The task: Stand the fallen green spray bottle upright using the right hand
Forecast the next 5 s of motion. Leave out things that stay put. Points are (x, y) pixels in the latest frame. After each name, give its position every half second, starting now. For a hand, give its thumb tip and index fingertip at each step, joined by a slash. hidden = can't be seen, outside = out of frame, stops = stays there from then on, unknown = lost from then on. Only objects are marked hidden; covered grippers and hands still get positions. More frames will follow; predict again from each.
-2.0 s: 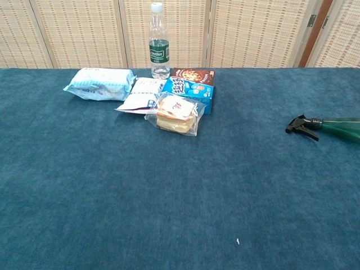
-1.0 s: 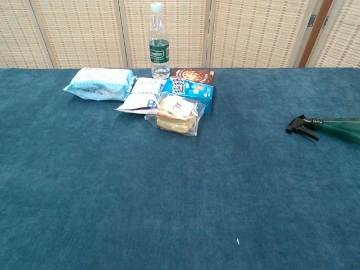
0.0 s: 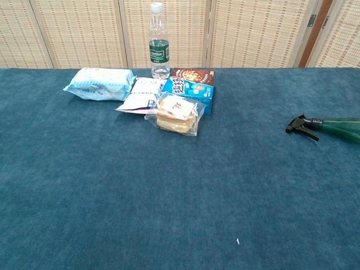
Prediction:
green spray bottle: (337, 128) (337, 128) (337, 128) (337, 128) (337, 128) (337, 128) (337, 128) (339, 131) (339, 133) (340, 135) (342, 139)
right robot hand: outside outside (359, 116)/(351, 82) (359, 125)/(343, 93) (350, 136)/(331, 101) (338, 138)/(320, 105) (334, 143)/(316, 109) (332, 145)/(315, 113) (330, 147)/(313, 116) (330, 146)/(315, 123) (330, 145)/(323, 130)

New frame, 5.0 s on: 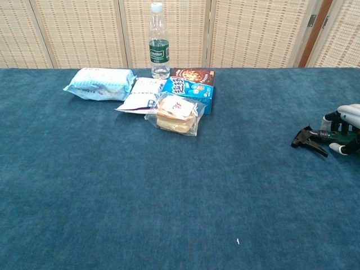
green spray bottle: (342, 139) (344, 133) (346, 121) (353, 81) (357, 69) (357, 79) (354, 101) (348, 108) (343, 113) (348, 132) (350, 141)
right robot hand: (330, 145)/(323, 130) (331, 140)/(323, 125) (335, 128)/(327, 113) outside outside (359, 70)/(348, 58) outside outside outside outside outside

